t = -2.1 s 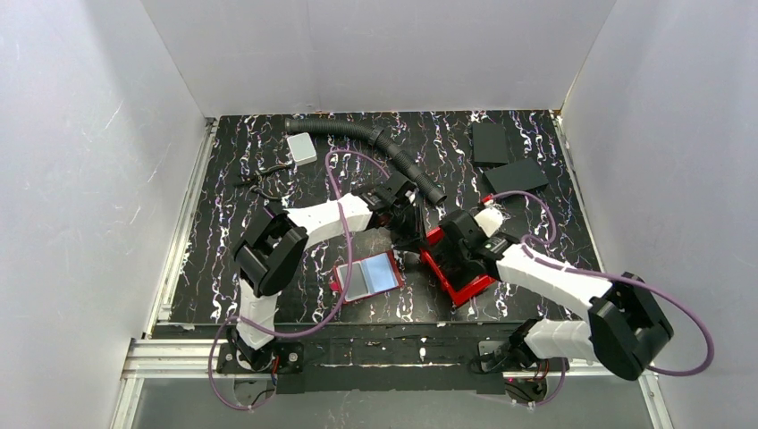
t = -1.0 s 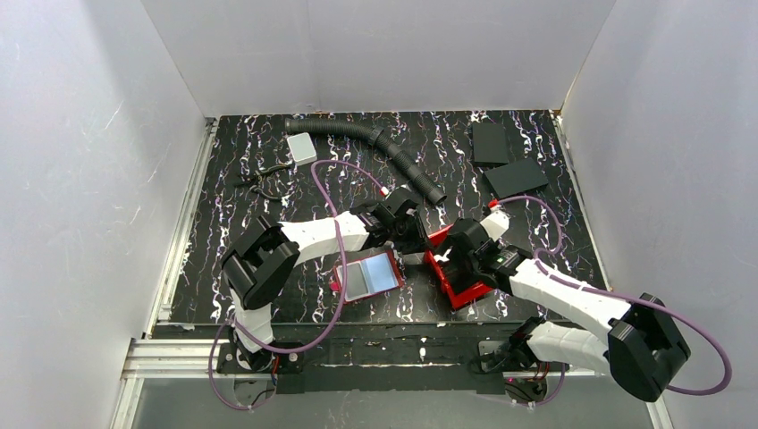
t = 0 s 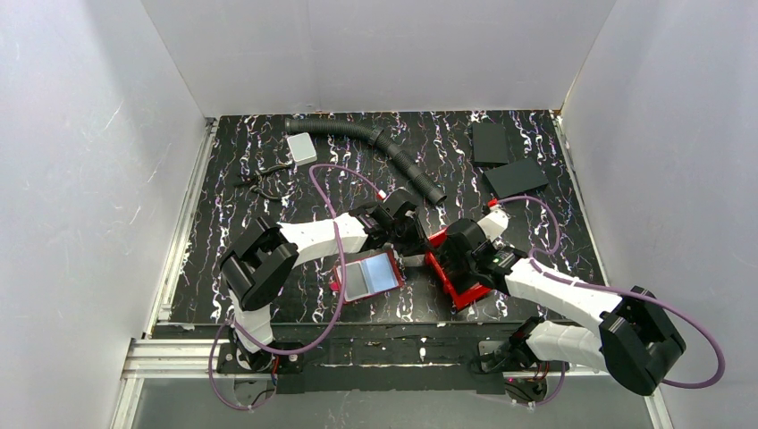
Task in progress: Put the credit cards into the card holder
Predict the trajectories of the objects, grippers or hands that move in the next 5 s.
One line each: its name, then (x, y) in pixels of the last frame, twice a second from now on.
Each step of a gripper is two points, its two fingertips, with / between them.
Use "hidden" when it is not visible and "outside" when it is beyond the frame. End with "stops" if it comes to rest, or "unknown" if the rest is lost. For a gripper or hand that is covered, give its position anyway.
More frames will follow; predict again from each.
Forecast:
robot's right gripper: (444, 242)/(459, 252) (444, 249)/(460, 258) (444, 245)/(460, 254) (446, 239)/(459, 246) (448, 241)/(458, 246) (448, 235)/(453, 238) (444, 238)/(453, 243) (443, 236)/(456, 245) (444, 233)/(455, 245) (453, 228)/(463, 242) (460, 235)/(461, 237)

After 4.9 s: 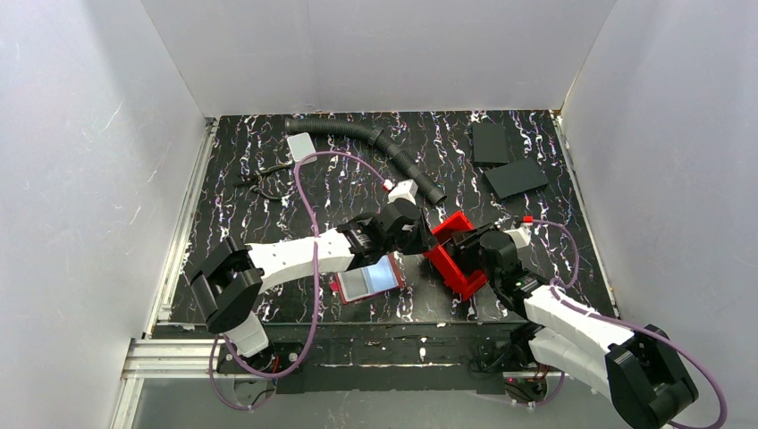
black credit card: (464, 260) (465, 257) (467, 246) (453, 243) (421, 252) (390, 261) (370, 246) (371, 252) (380, 280) stops
robot's left gripper: (432, 241)/(436, 240) (435, 247)/(438, 246) (432, 243)/(435, 242) (436, 241)/(449, 237) (357, 239)/(383, 228) (347, 275)/(365, 263) (356, 258)/(365, 249) (344, 281)/(351, 275) (345, 285)/(348, 283) (346, 285)/(347, 284) (343, 289)/(344, 289)
robot's right gripper: (456, 233)/(461, 240) (458, 237)/(459, 238) (468, 230)/(468, 230) (491, 215)/(491, 215) (447, 201)/(447, 201) (383, 250)/(383, 250) (371, 229)/(371, 229) (376, 255)/(376, 255) (376, 262)/(376, 262) stops

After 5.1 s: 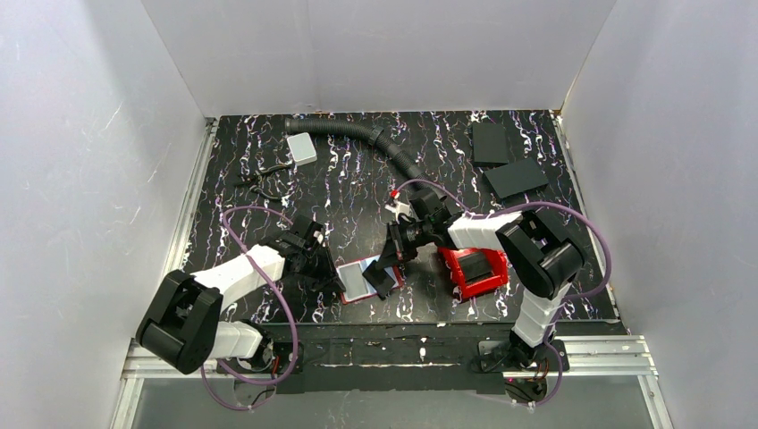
robot's right gripper: (377, 266)/(377, 266) (373, 266)/(373, 266) (368, 261)/(368, 261) (368, 260)/(368, 260) (365, 262)/(365, 262) (366, 267)/(369, 267) (370, 271)/(376, 270) (379, 272)/(388, 270) (384, 279)/(387, 278) (373, 280)/(373, 280) (384, 285)/(391, 284)

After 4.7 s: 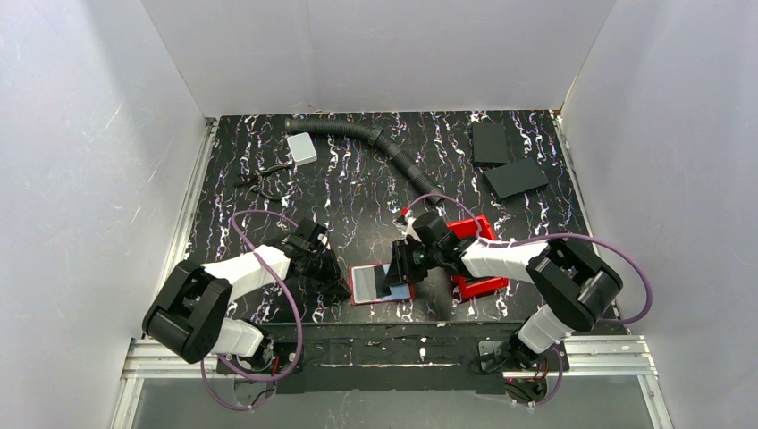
black credit card: (384, 281) (383, 281) (379, 282) (375, 279) (371, 277) (371, 276) stops
red card holder with clear sleeves: (380, 283) (381, 282) (381, 283) (382, 279) (382, 275) (383, 272) (382, 271) stops
robot's left gripper: (349, 292)/(350, 292) (350, 293)/(351, 292) (351, 294)/(352, 294) (351, 295)/(352, 294) (351, 295)/(352, 294) (350, 295)/(351, 294) (350, 295)/(351, 294) (348, 290)/(349, 289) (346, 265)/(363, 259) (415, 255)/(440, 252) (421, 256)/(447, 253)
robot's right gripper: (384, 283)/(390, 283) (384, 287)/(386, 287) (374, 290)/(375, 290) (374, 281)/(381, 281) (372, 274)/(381, 273) (368, 260)/(377, 259) (367, 262)/(375, 261) (381, 247)/(392, 246) (457, 221)/(483, 224) (465, 245)/(491, 263) (470, 247)/(492, 264)

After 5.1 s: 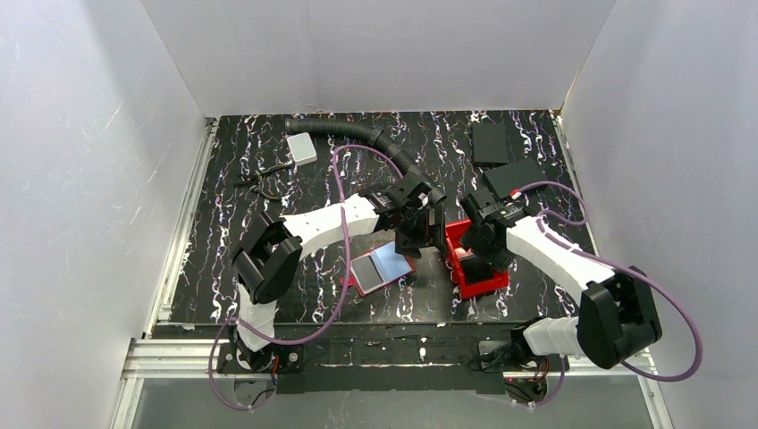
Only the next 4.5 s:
robot's left gripper: (421, 256)/(448, 253) (415, 259)/(441, 256) (413, 255)/(440, 253) (409, 258)/(436, 257) (406, 262)/(434, 261) stops
robot's right gripper: (470, 250)/(493, 267) (468, 248)/(488, 266) (470, 254)/(487, 270) (471, 252)/(485, 268) (475, 252)/(481, 259) stops

